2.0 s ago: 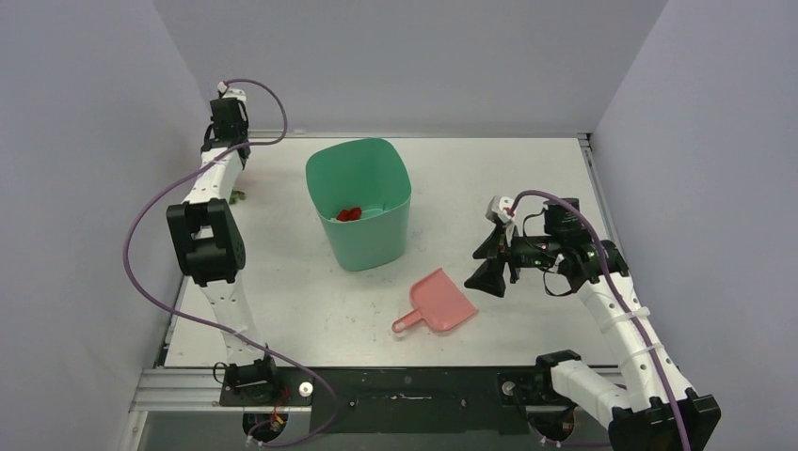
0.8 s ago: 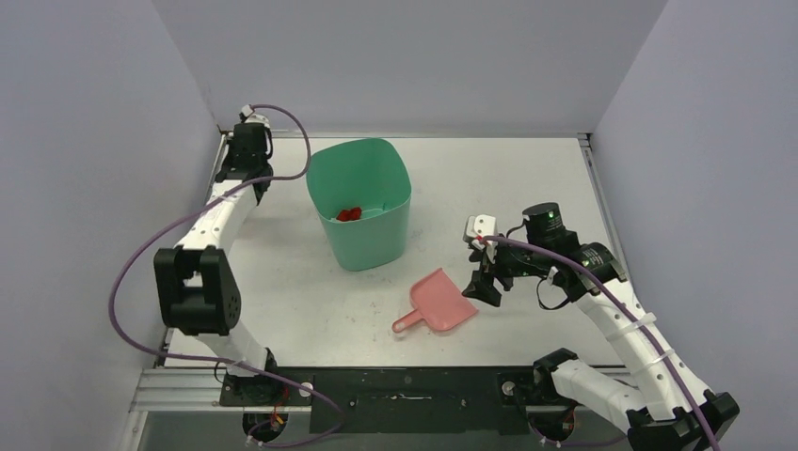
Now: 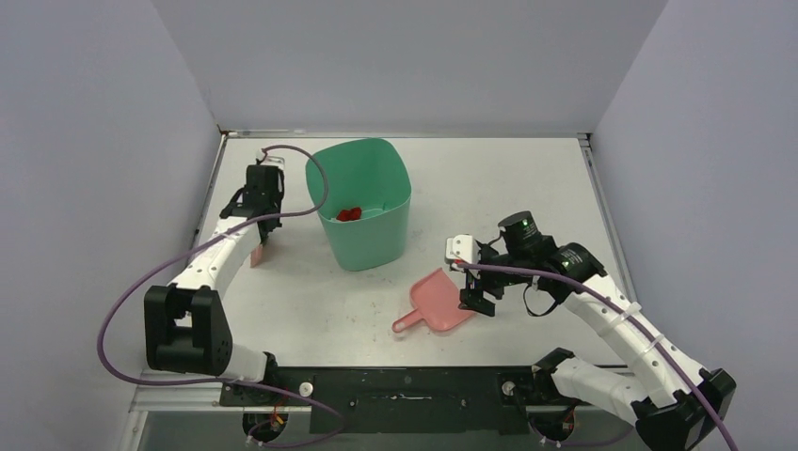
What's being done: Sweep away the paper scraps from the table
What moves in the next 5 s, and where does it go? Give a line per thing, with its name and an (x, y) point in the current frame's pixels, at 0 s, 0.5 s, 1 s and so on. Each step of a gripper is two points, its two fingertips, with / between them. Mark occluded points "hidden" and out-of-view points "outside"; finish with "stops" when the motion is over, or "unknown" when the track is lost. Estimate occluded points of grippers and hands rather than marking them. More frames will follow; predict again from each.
pink hand brush: (259, 247) (301, 268) (312, 280) (321, 291) (319, 293) (319, 293) (321, 290) (324, 289) (345, 297) (394, 295) (391, 274)
pink dustpan: (438, 303) (438, 303) (438, 303) (438, 303) (446, 304) (449, 293) (450, 285) (453, 294) (446, 311) (439, 315) (435, 309)
green paper scrap: hidden (312, 262) (333, 280) (352, 297) (352, 297) (352, 297) (352, 297) (352, 297) (357, 300) (407, 312) (421, 309)
robot's left gripper: (261, 219)/(265, 220) (296, 245)/(300, 245) (314, 275)/(318, 274) (304, 275)/(308, 274) (302, 277)/(307, 276) (305, 276)/(309, 275) (309, 270)/(314, 270) (319, 269)/(323, 270) (348, 271)/(352, 273) (396, 278)/(400, 280) (385, 254)/(390, 255)
robot's right gripper: (458, 306)/(460, 271) (428, 311)/(429, 277) (401, 313)/(405, 280) (397, 312)/(407, 278) (433, 318)/(438, 282) (464, 307)/(471, 271) (488, 307)/(496, 285) (496, 309)/(498, 300) (488, 318)/(488, 308) (481, 321)/(481, 311) (479, 316)/(479, 306)

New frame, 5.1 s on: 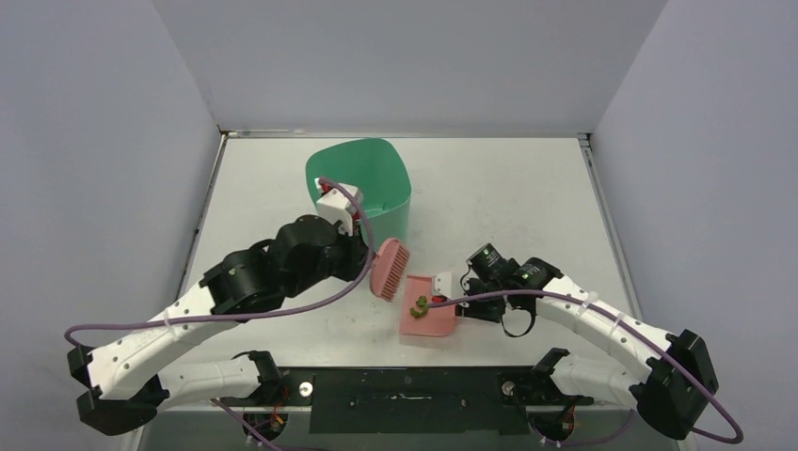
pink hand brush: (384, 267) (341, 289) (330, 293) (323, 295) (320, 297) (317, 298) (322, 299) (348, 300) (381, 308) (392, 310) (391, 313)
pink dustpan: (434, 306) (418, 267) (403, 213) (395, 151) (378, 142) (385, 144) (399, 127) (478, 117) (483, 218) (472, 273) (472, 280)
green paper scrap: (420, 306) (407, 272) (411, 235) (405, 176) hidden (364, 173) hidden hidden hidden hidden hidden
robot's left gripper: (371, 252)/(376, 253) (328, 271)/(332, 273) (319, 280)/(323, 281) (306, 280)/(311, 281) (304, 284)/(308, 285) (302, 286)/(306, 287) (305, 288)/(309, 289) (329, 288)/(333, 289) (364, 302)/(367, 302) (373, 301)/(377, 299) (351, 313)/(368, 309)
robot's right gripper: (478, 315)/(478, 305) (465, 277)/(464, 266) (454, 230)/(454, 218) (443, 179)/(447, 168) (426, 154)/(429, 142) (429, 160)/(426, 150) (434, 155)/(432, 146) (526, 131)/(532, 121) (519, 256)/(524, 248) (507, 296)/(511, 286) (502, 295)/(514, 273)

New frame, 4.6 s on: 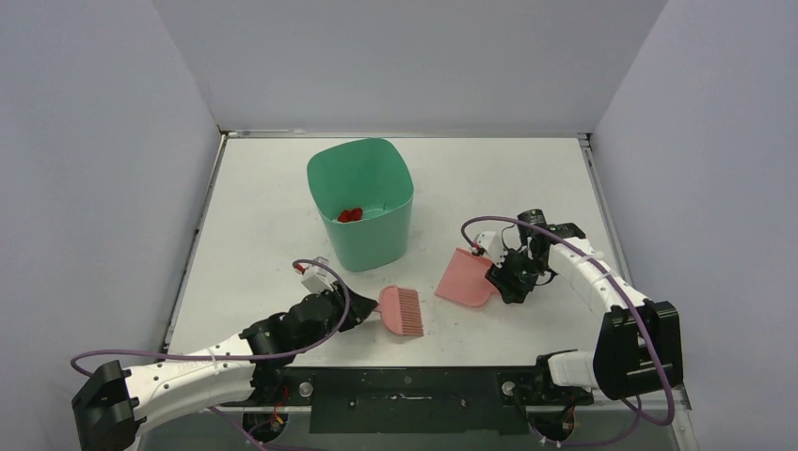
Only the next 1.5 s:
robot's left gripper: (368, 306)/(376, 303) (342, 313)/(362, 309) (323, 294)/(352, 296) (308, 267)/(348, 274)
robot's right gripper: (506, 301)/(511, 288) (500, 284)/(516, 260) (491, 251)/(519, 233) (497, 225)/(531, 215)

